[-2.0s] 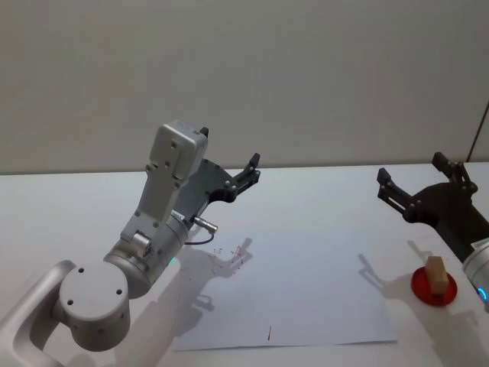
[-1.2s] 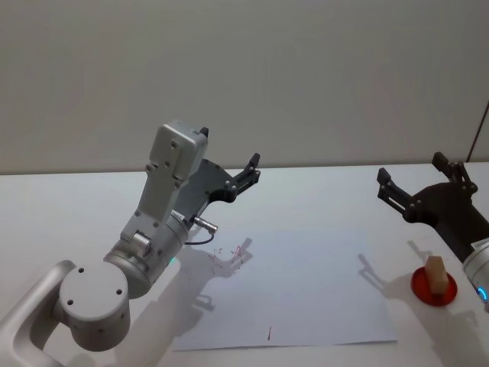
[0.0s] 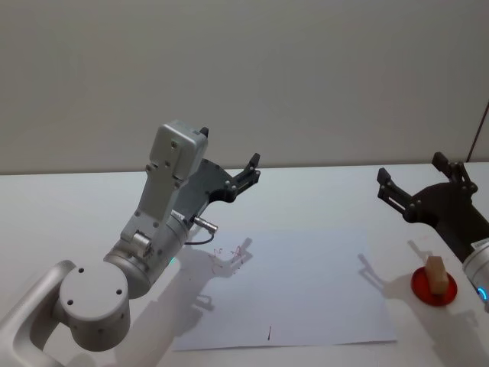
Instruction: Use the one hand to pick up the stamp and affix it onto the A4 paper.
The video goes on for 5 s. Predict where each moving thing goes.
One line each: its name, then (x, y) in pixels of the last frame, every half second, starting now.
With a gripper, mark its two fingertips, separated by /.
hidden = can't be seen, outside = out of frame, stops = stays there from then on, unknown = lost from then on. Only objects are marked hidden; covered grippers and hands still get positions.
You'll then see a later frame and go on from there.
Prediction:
wooden stamp: (436, 276) (436, 276) (436, 276) (436, 276) (436, 276) (436, 276) (436, 276) (424, 263) (413, 250) (384, 261) (355, 271)
robot's right gripper: (381, 175)/(433, 159) (393, 182)/(446, 167) (441, 215)/outside (439, 251)/outside (424, 273)/(477, 266) (413, 276)/(460, 270) (419, 276)/(444, 272) (425, 275)/(436, 273) (405, 251)/(416, 247) (366, 238)/(376, 233) (331, 256)/(339, 250)

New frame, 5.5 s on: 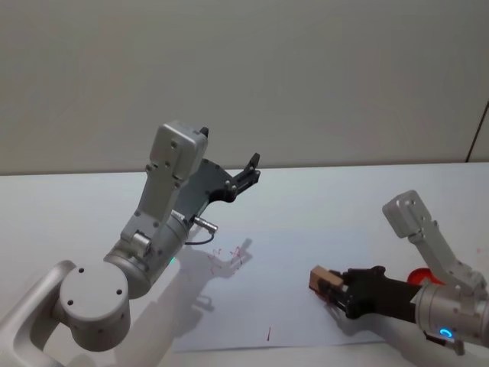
wooden stamp: (325, 282) (325, 284) (325, 268) (331, 231) (366, 203) (410, 216) (432, 255) (440, 275) (443, 281) (440, 285) (439, 285)
white A4 paper: (280, 289) (280, 291) (280, 281) stops
robot's right gripper: (322, 289)/(329, 282) (324, 298)/(330, 292) (322, 282)/(328, 274) (325, 235)/(332, 227) (359, 207)/(368, 201) (407, 221)/(417, 216) (426, 263)/(436, 259) (436, 283)/(447, 278) (429, 291)/(456, 279) (421, 297)/(467, 277) (421, 298)/(468, 278)

